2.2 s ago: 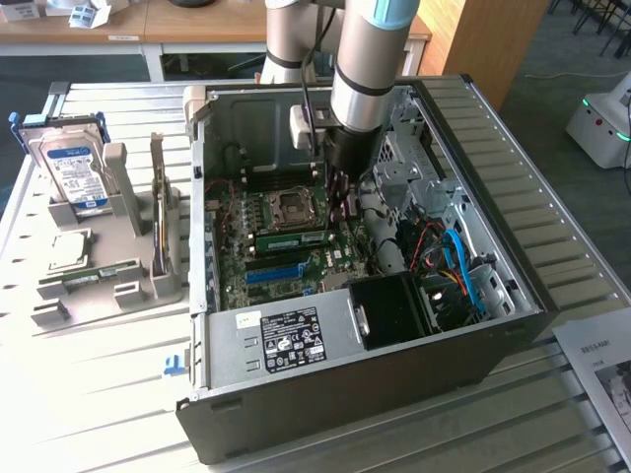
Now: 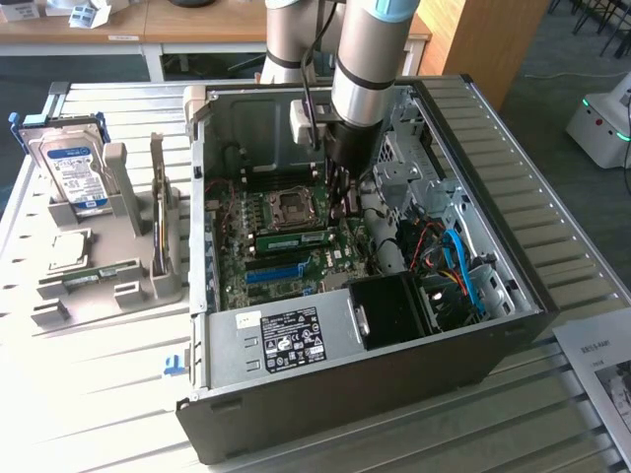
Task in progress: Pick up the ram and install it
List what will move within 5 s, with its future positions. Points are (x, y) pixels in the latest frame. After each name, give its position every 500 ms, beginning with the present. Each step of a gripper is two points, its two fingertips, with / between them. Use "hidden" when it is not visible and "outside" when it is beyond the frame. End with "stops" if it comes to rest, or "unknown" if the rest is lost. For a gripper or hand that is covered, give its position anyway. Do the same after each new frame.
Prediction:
robot gripper: (332, 226)/(331, 222) (331, 226)/(330, 222) (329, 226)/(328, 222) (326, 226)/(325, 222) (323, 227)/(322, 223) (320, 227)/(319, 223) (317, 227)/(315, 223) (312, 227)/(311, 223) (308, 227)/(307, 223) (305, 227)/(304, 223) (301, 228)/(301, 224)

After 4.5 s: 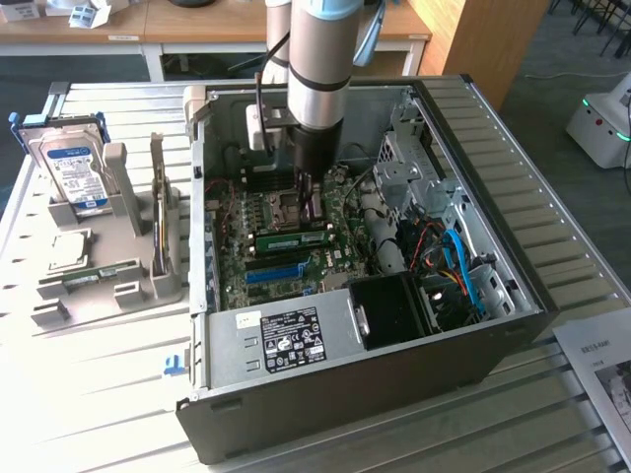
robot gripper: (305, 227)/(304, 223) (301, 228)/(301, 224) (298, 228)/(298, 224) (295, 228)/(295, 224) (294, 228)/(294, 224) (293, 229)/(293, 225) (292, 230)/(292, 226) (292, 230)/(292, 226) stops

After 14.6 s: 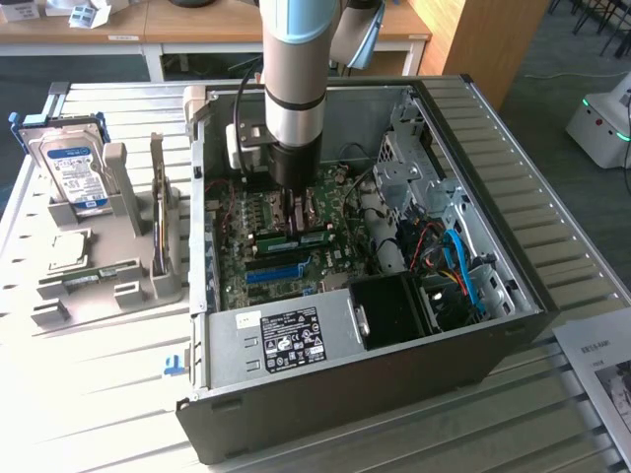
robot gripper: (292, 241)/(292, 237) (292, 237)/(292, 234) (292, 233)/(292, 230) (293, 229)/(293, 226) (293, 225)/(293, 222) (293, 222)/(293, 218) (293, 219)/(293, 215) (293, 215)/(293, 211) (293, 211)/(293, 207) (293, 206)/(293, 202) (293, 202)/(293, 198)

